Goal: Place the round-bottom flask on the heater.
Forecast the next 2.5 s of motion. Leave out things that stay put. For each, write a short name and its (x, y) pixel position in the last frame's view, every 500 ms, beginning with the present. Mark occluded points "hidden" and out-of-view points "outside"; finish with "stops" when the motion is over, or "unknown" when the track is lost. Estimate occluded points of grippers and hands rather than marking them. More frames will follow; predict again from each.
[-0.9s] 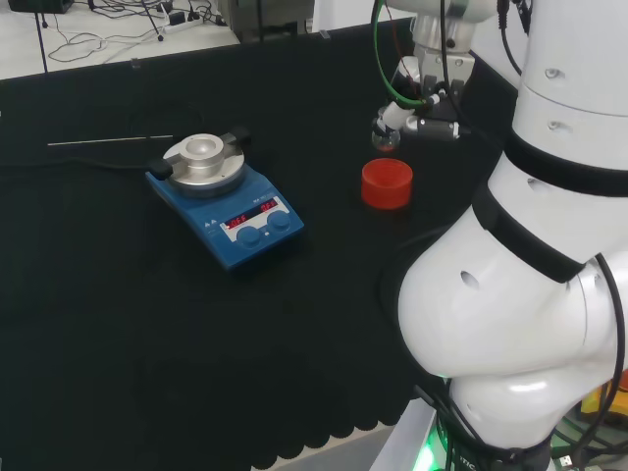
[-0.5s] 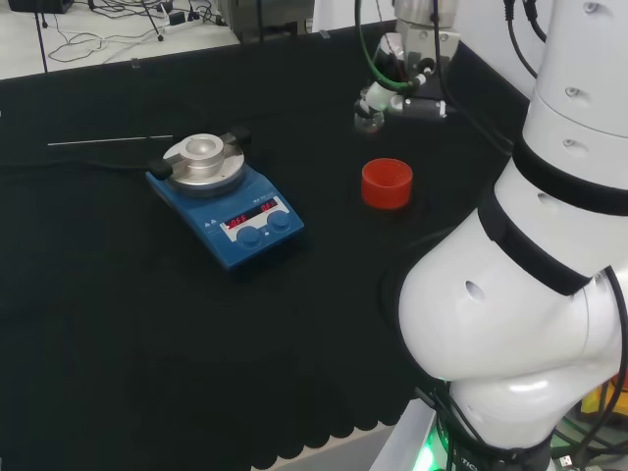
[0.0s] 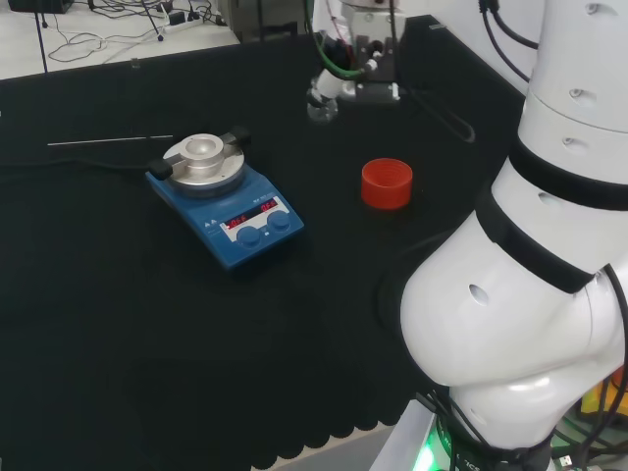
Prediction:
round-bottom glass flask: (321, 106) (270, 100) (227, 110) (208, 126) (204, 132) (202, 134)
robot's hand: (324, 95) (271, 86) (222, 99) (207, 114) (203, 120) (200, 123)

